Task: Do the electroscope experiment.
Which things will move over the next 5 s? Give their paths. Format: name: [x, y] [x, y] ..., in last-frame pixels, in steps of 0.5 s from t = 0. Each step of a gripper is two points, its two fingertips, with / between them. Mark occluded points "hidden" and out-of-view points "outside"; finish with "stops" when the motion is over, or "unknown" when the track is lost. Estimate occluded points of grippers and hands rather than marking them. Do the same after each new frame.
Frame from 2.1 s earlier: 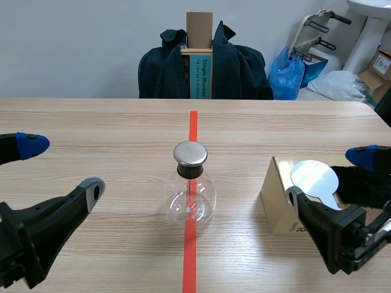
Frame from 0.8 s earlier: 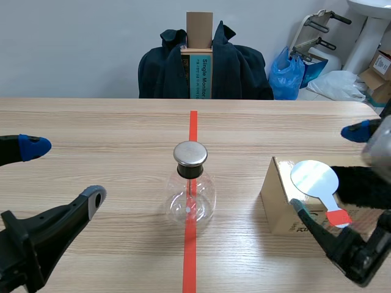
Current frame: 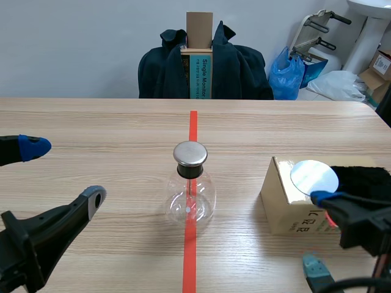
white round paddle with red-taped handle: [318, 186] [318, 186] [318, 186] [318, 186] [318, 186] [317, 186] [318, 178] [345, 118] [383, 11] [381, 1] [374, 1]
robot's left gripper: [43, 147]/[94, 185] [43, 147]/[94, 185] [43, 147]/[94, 185] [43, 147]/[94, 185] [43, 146]/[94, 184] [43, 146]/[94, 184] [43, 146]/[94, 184] [44, 150]/[94, 188] [64, 176]/[71, 184] [86, 182]/[86, 182] [147, 200]/[147, 200]
robot's right gripper: [304, 261]/[314, 203] [336, 277]/[342, 232] [322, 248]/[326, 207] [328, 255]/[332, 213] [327, 248]/[337, 205] [330, 235]/[335, 218] [339, 219]/[340, 218] [377, 158]/[378, 157] outside outside [379, 2]/outside

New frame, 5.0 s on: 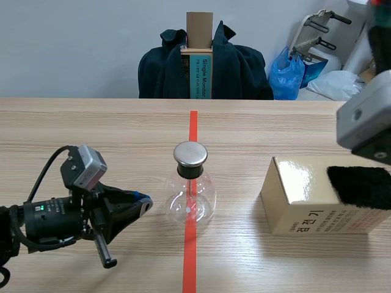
white round paddle with red-taped handle: [374, 1] [261, 68] [238, 125] [228, 132] [197, 143] [189, 147] [215, 140] [241, 129] [228, 133] [215, 137] [202, 142]
robot's left gripper: [147, 200]/[147, 200] [156, 197]/[156, 197] stops
robot's right gripper: [379, 2]/outside [283, 98]/[284, 97] [256, 151]/[257, 150] [248, 158]/[248, 157] [223, 169]/[223, 168] [216, 174]/[216, 173] [241, 163]/[241, 162] [268, 154]/[269, 153] [239, 162]/[239, 161] [219, 175]/[219, 174] [216, 177]/[216, 176]

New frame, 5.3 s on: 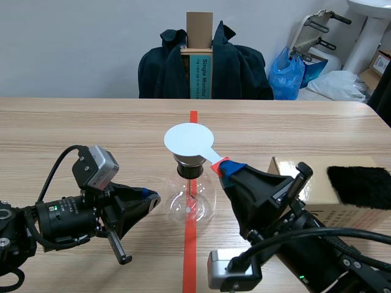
white round paddle with red-taped handle: [194, 144] [242, 134] hidden hidden hidden hidden hidden [389, 178] [375, 188] [362, 190] [360, 191]
robot's left gripper: [155, 196]/[155, 196] [155, 196]/[155, 196] [155, 196]/[155, 196] [155, 196]/[155, 196] [131, 195]/[131, 195] [69, 166]/[101, 235] [66, 163]/[99, 230] stops
robot's right gripper: [222, 172]/[223, 171] [258, 155]/[259, 154] [320, 143]/[321, 142] outside outside outside outside outside outside [384, 230]/[384, 229] [387, 236]/[387, 235]

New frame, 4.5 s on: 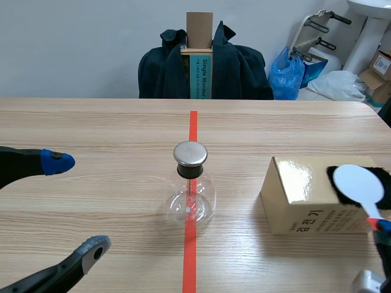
white round paddle with red-taped handle: [361, 190] [360, 191] [360, 191] [360, 190] [361, 189] [370, 178] hidden hidden hidden hidden hidden
robot's left gripper: [66, 163]/[99, 231] [66, 164]/[99, 232] [67, 164]/[99, 232] [67, 163]/[99, 231] [67, 163]/[99, 231] [67, 163]/[99, 231] [67, 163]/[99, 231] [67, 163]/[99, 231] [67, 163]/[99, 231] [71, 179]/[98, 236] [134, 203]/[134, 203]
robot's right gripper: [376, 230]/[376, 229] outside [374, 232]/[375, 231] [384, 232]/[385, 231] [390, 231]/outside [388, 224]/[389, 223] outside outside outside outside outside

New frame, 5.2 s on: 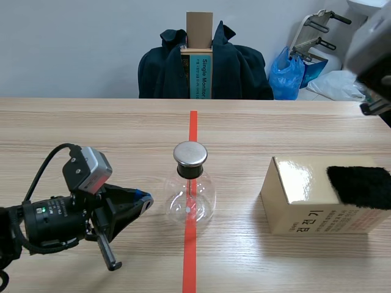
white round paddle with red-taped handle: hidden [283, 19] [241, 102] [242, 130] [232, 133] [221, 136] [211, 139] [200, 142] [244, 132] [214, 143] [190, 151]
robot's right gripper: outside [293, 55]/[294, 54] [256, 138]/[256, 137] [264, 157]/[265, 157] [253, 165]/[253, 164] [225, 164]/[225, 163] [215, 170]/[216, 169] [225, 168]/[225, 167] [260, 158]/[260, 157] [242, 164]/[242, 163] [214, 179]/[214, 178]

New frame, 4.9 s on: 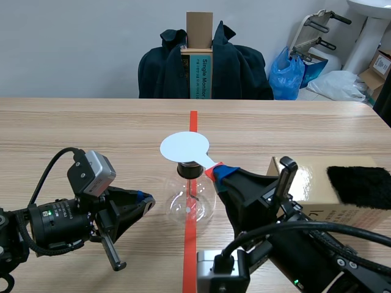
white round paddle with red-taped handle: [189, 151] [194, 148] [197, 147] [198, 145] [199, 144] [199, 144] [199, 145] [202, 143] [208, 141] [257, 130] [248, 130]
robot's right gripper: [216, 178]/[216, 177] [215, 178]/[215, 177] [247, 161]/[247, 161] [283, 154]/[283, 153] [233, 167]/[234, 166] [223, 171]/[223, 170] [223, 171]/[223, 170] [223, 171]/[223, 170] [227, 169]/[227, 168] [274, 154]/[275, 153] [269, 155]/[269, 154]

